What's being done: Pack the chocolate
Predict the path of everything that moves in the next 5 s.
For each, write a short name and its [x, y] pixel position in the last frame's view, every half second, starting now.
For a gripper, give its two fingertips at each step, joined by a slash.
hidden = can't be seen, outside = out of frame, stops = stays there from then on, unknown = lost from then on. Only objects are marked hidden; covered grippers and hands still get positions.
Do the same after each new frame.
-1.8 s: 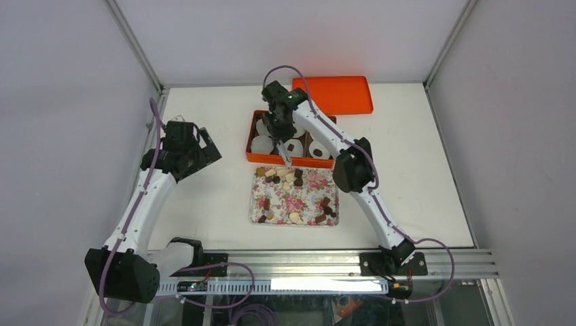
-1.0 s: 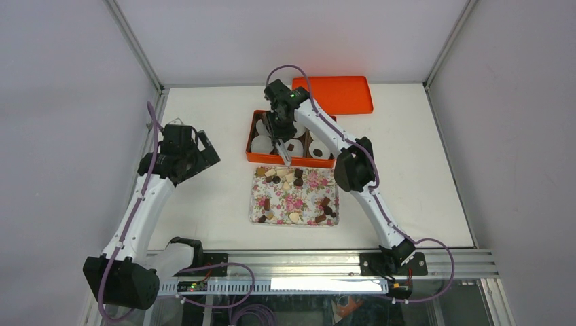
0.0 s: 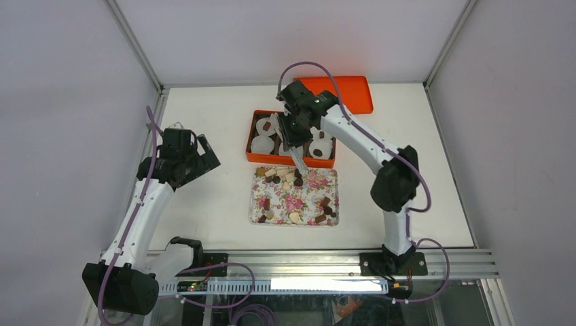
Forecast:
white tongs: [289, 144] [323, 190] [320, 196] [311, 193] [309, 192] [306, 194] [304, 195] [306, 195] [306, 194] [306, 190] [285, 160]
robot's left gripper: [191, 177]/[216, 163] [201, 176]/[225, 162] [207, 175]/[230, 162] [211, 177]/[234, 165] stops
robot's right gripper: [286, 149]/[292, 147] [319, 197]/[325, 196] [317, 204]/[324, 203] [307, 198]/[317, 196] [308, 194]/[318, 193] [303, 196]/[314, 194] [301, 197]/[312, 196] [304, 196]/[312, 195] [303, 196]/[311, 195] [302, 195]/[310, 194] [280, 163]/[288, 161]

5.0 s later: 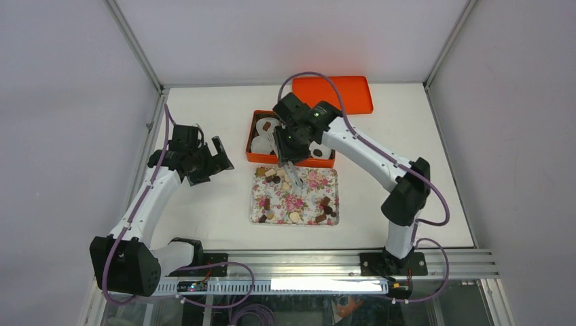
orange box lid: [332, 95] [332, 95] [332, 95] [332, 95] [332, 95] [332, 95] [332, 95] [332, 95] [332, 95] [339, 99] [362, 99]
white tongs: [285, 160] [275, 160] [273, 159] [273, 156] [302, 160] [380, 170] [390, 179] stops
robot's left gripper: [209, 178]/[232, 166] [207, 181]/[231, 169] [205, 182]/[230, 170] [204, 180]/[228, 168] [204, 179]/[228, 167] [208, 177]/[232, 165] [211, 175]/[234, 163] [211, 169]/[235, 157] [214, 166]/[237, 154] [215, 166]/[238, 154] [222, 159]/[244, 148]
robot's right gripper: [282, 165]/[290, 163] [273, 163]/[281, 162] [271, 162]/[279, 161] [270, 163]/[279, 161] [283, 153]/[287, 153] [379, 168]/[384, 170] [379, 161]/[399, 171] [369, 109]/[387, 118] [369, 105]/[379, 110] [375, 116]/[376, 116] [401, 112]/[401, 112]

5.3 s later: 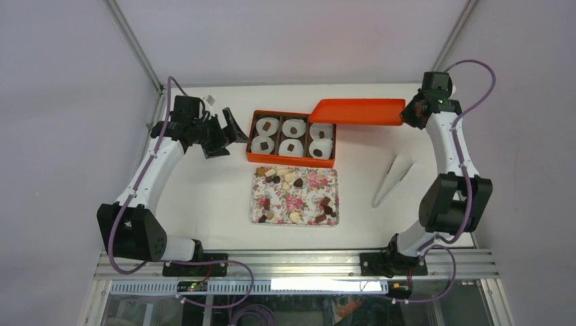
orange box lid: [358, 112] [349, 125] [366, 117] [377, 112] [377, 112] [375, 114] [371, 119] [364, 129] [362, 137] [365, 144] [365, 148]
robot's left gripper: [229, 152]/[249, 140] [243, 144]/[258, 129] [262, 150]/[277, 135] [258, 149]/[273, 134] [246, 150]/[262, 133] [247, 154]/[262, 137] [245, 144]/[260, 129] [260, 134]/[273, 117] [312, 144]/[326, 127] [325, 137]/[338, 118] [338, 140]/[345, 131]
robot's right gripper: [404, 119]/[405, 119] [394, 135]/[394, 135] [385, 155]/[385, 155] [361, 129]/[375, 133] [348, 128]/[358, 129] [352, 132]/[352, 132] [351, 115]/[351, 115] [347, 132]/[347, 132] [347, 143]/[347, 143] [345, 155]/[345, 155] [346, 161]/[346, 161]

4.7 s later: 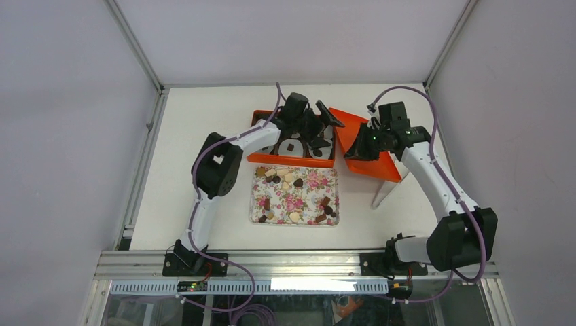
orange box lid: [365, 146] [365, 149] [346, 137] [313, 114] [261, 110] [252, 115] [258, 116] [295, 107] [279, 100] [264, 93] [278, 100]
robot's left gripper: [330, 143]/[344, 125] [340, 137]/[343, 132] [338, 132]/[340, 129] [293, 99]/[295, 96] [233, 99]/[234, 95] [224, 103]/[225, 100] [222, 107]/[223, 102] [203, 105]/[209, 82] [210, 118]/[219, 105] [218, 121]/[223, 107] [214, 128]/[222, 110]
robot's right gripper: [345, 157]/[345, 157] [346, 162]/[346, 162] [342, 158]/[359, 161] [356, 142]/[378, 133] [294, 170]/[308, 144] [272, 154]/[283, 130] [266, 142]/[267, 139] [295, 110]/[298, 107] [299, 99]/[300, 99] [292, 84]/[292, 86] [304, 90]/[304, 92]

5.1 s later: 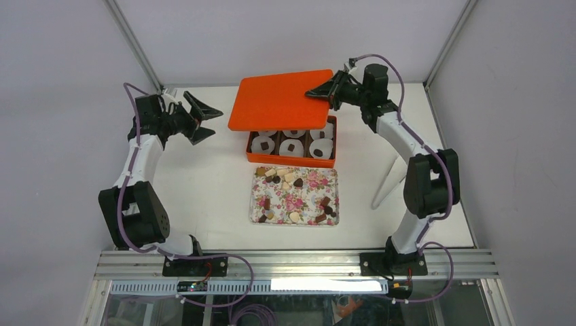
orange box lid: [281, 101] [283, 123] [286, 123] [288, 127] [290, 133] [291, 136] stops
robot's left gripper: [214, 131]/[222, 112] [227, 133]/[238, 116] [237, 138]/[249, 122] [241, 141]/[253, 126] [244, 144]/[257, 130] [246, 143]/[260, 129] [249, 143]/[263, 130] stops
robot's right gripper: [305, 94]/[305, 96] [304, 113]/[304, 115] [307, 114]/[308, 116] [312, 120]/[313, 121] [316, 129]/[322, 137] [326, 126]/[345, 137] [326, 133]/[341, 143] [335, 138]/[339, 141] [337, 132]/[357, 142] [340, 137]/[340, 137] [335, 145]/[335, 145]

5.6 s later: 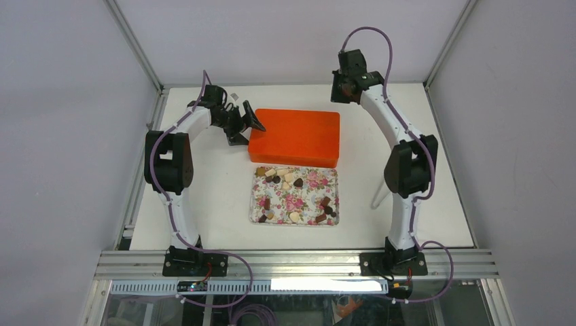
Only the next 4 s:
robot's left gripper: [250, 143]/[266, 130] [250, 143]/[266, 130] [236, 126]/[256, 115] [260, 144]/[280, 136] [233, 116]/[258, 110] [192, 153]/[220, 143] [177, 151]/[205, 138] stops
robot's right gripper: [335, 100]/[335, 100] [332, 112]/[332, 112] [340, 91]/[345, 91] [332, 147]/[336, 147] [356, 101]/[383, 106] [392, 130]/[422, 143] stops

